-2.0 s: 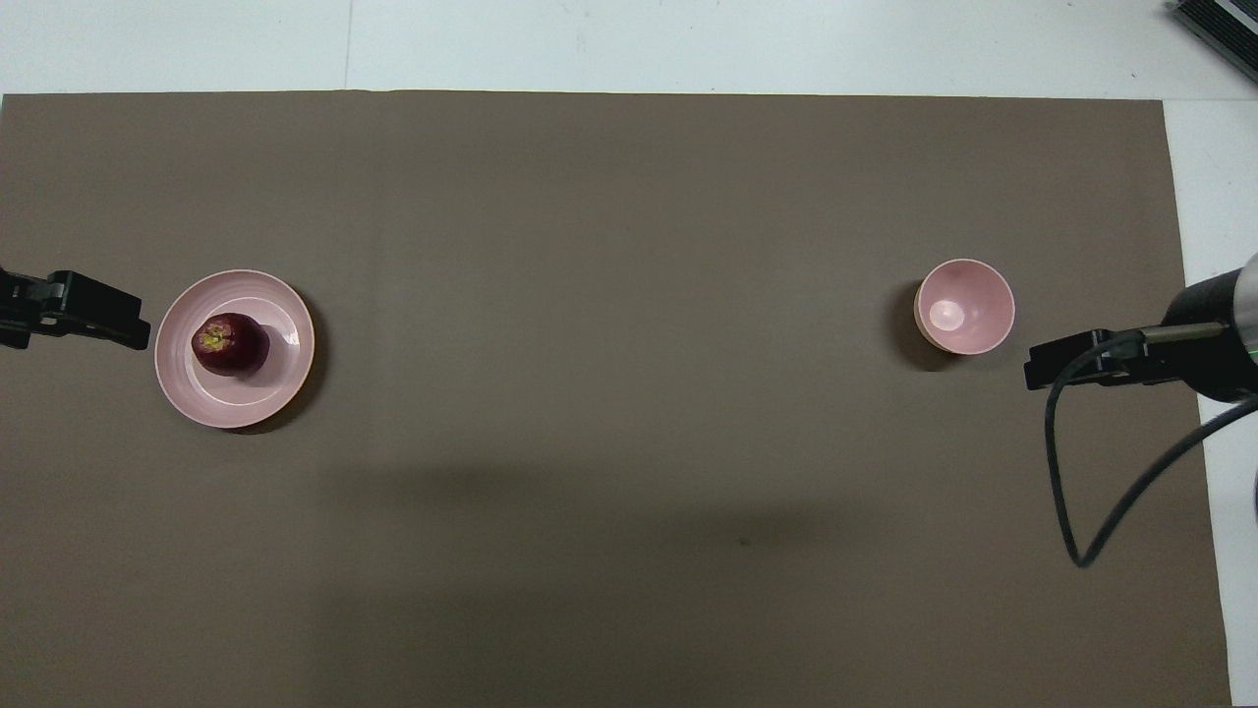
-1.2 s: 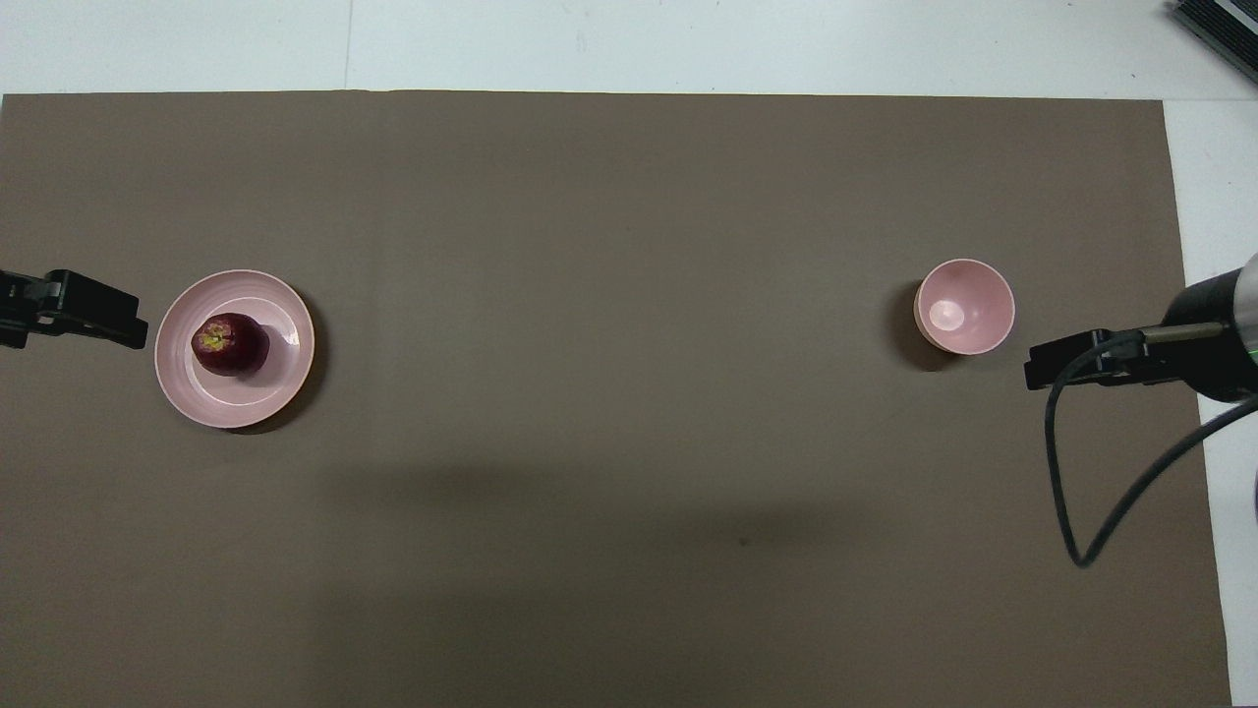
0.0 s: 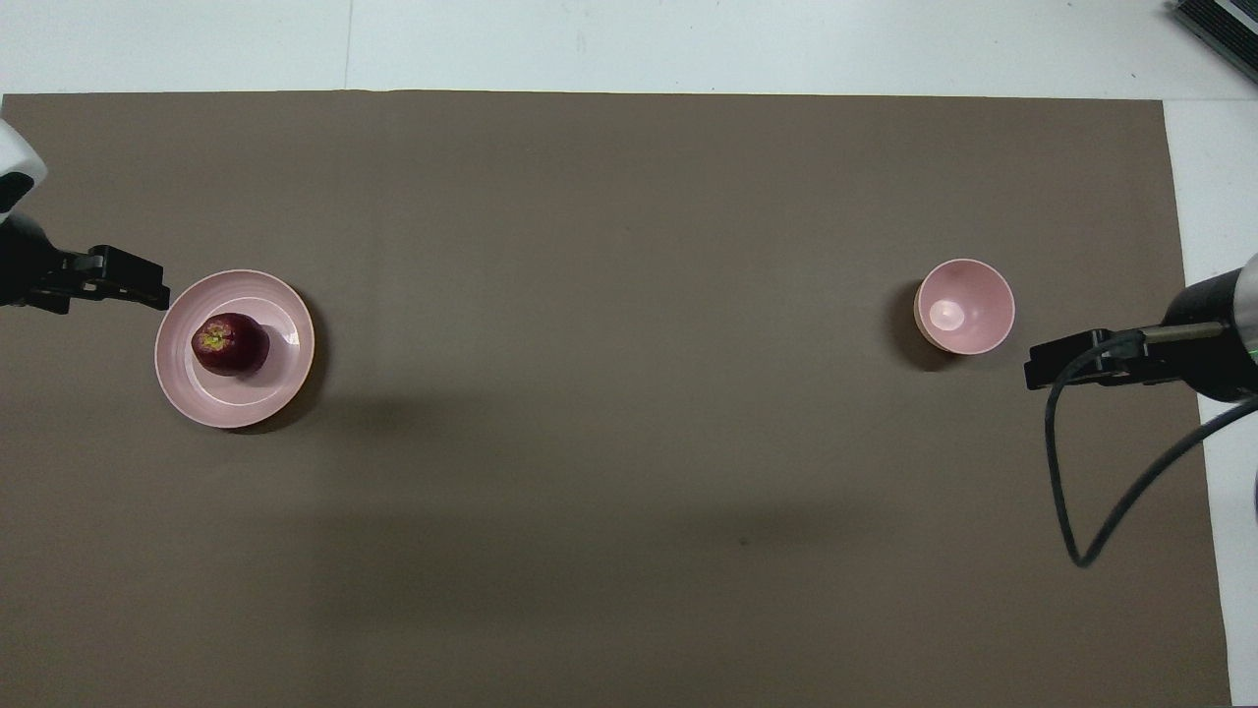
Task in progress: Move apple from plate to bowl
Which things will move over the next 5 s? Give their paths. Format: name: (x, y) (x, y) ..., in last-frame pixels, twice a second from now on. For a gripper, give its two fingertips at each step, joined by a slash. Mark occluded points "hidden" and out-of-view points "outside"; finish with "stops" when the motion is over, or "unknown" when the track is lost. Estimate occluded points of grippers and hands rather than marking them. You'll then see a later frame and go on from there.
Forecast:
dark red apple: (230, 344) (230, 344) (230, 344) (230, 344) (220, 336) (233, 336) (318, 331) (425, 331) (509, 328) (574, 328) (657, 364)
robot's left gripper: (158, 297)/(62, 301) (205, 311)/(124, 315) (242, 321)/(168, 324) (261, 339)/(190, 343) (255, 335)/(196, 339) (259, 321)/(199, 345) (318, 300)/(269, 339) (471, 309)/(429, 359) (531, 290)/(504, 354) (593, 290)/(571, 361) (679, 330)/(658, 402)
robot's right gripper: (1140, 369)/(1035, 372) (1140, 369)/(1035, 372) (1140, 369)/(1035, 372) (1140, 369)/(1035, 372) (1130, 372)/(1024, 377) (1029, 377)/(944, 378) (933, 377)/(883, 377) (810, 357)/(774, 351) (757, 367)/(738, 365) (707, 363)/(699, 361) (672, 370)/(665, 366)

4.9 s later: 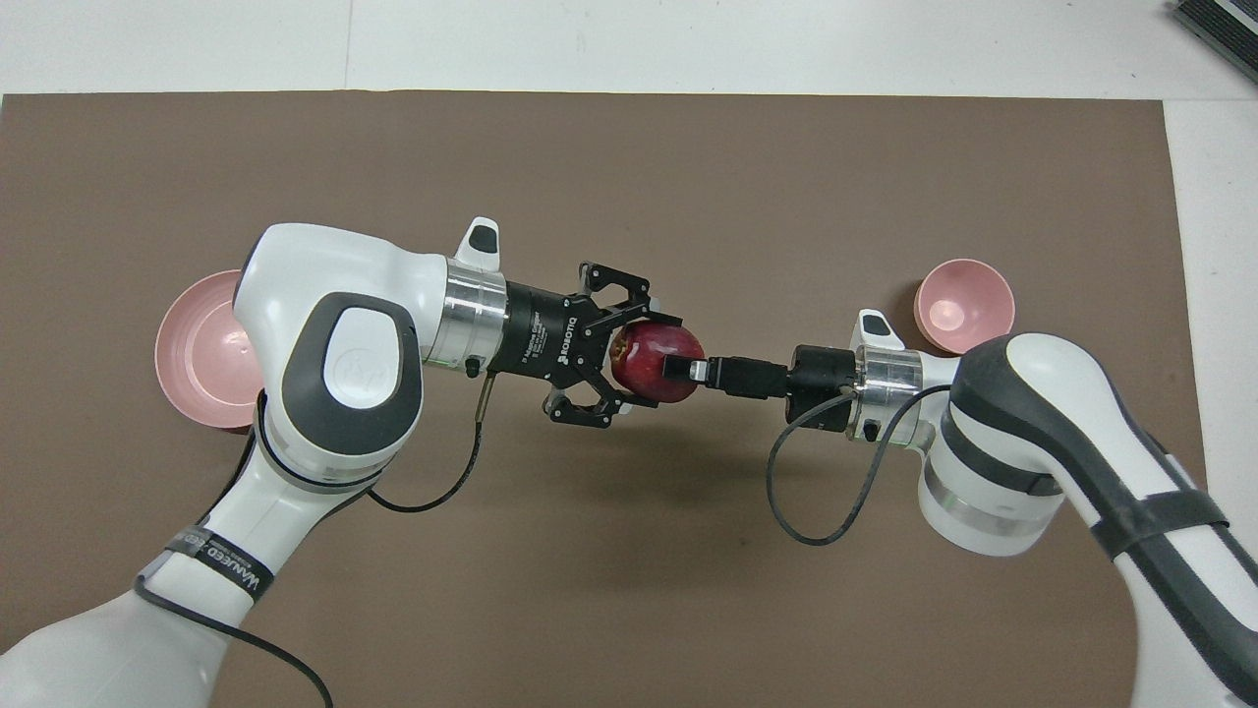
dark red apple: (657, 362) (659, 377) (669, 395) (675, 405) (680, 412) (726, 423) (794, 411) (855, 382) hidden hidden hidden
robot's left gripper: (675, 323)/(654, 395) (678, 346)/(656, 418) (685, 358)/(663, 429) (693, 369)/(671, 440) (695, 370)/(672, 444) (681, 355)/(657, 441) (609, 366)/(566, 434) (508, 322)/(452, 376) (383, 285)/(315, 320) (309, 290)/(224, 310) (260, 286)/(175, 311)
robot's right gripper: (674, 369)/(667, 364) (673, 370)/(666, 366) (672, 373)/(664, 369) (665, 384)/(657, 383) (667, 387)/(657, 388) (717, 403)/(697, 416) (782, 389)/(751, 420) (880, 335)/(848, 383) (969, 248)/(939, 307) (977, 263)/(950, 321) (978, 263)/(948, 328)

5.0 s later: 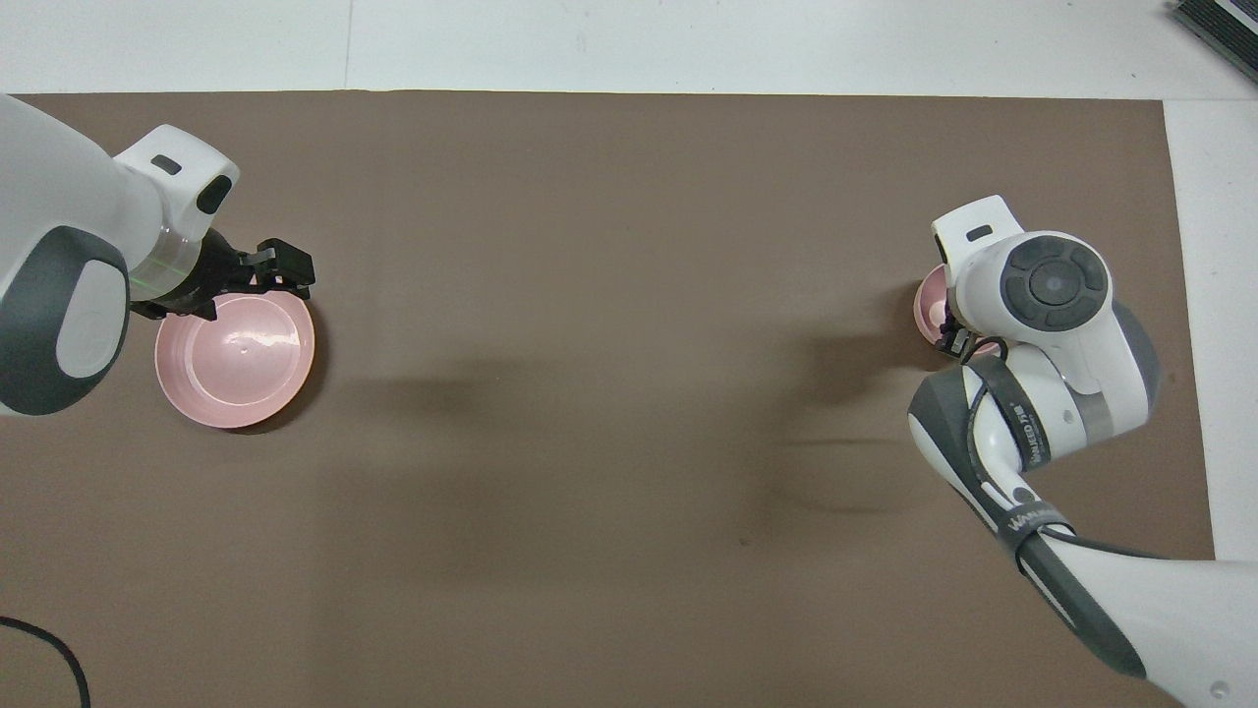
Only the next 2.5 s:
robot's left gripper: (259, 286)/(174, 311) (243, 286)/(158, 313) (250, 287)/(165, 313) (235, 282)/(145, 294) (182, 291)/(85, 296) (162, 291)/(59, 303)
robot's right gripper: (978, 263)/(948, 328) (978, 263)/(946, 328) (985, 275)/(925, 326) (1004, 307)/(921, 315) (1087, 362)/(988, 364) (1133, 376)/(1033, 372)

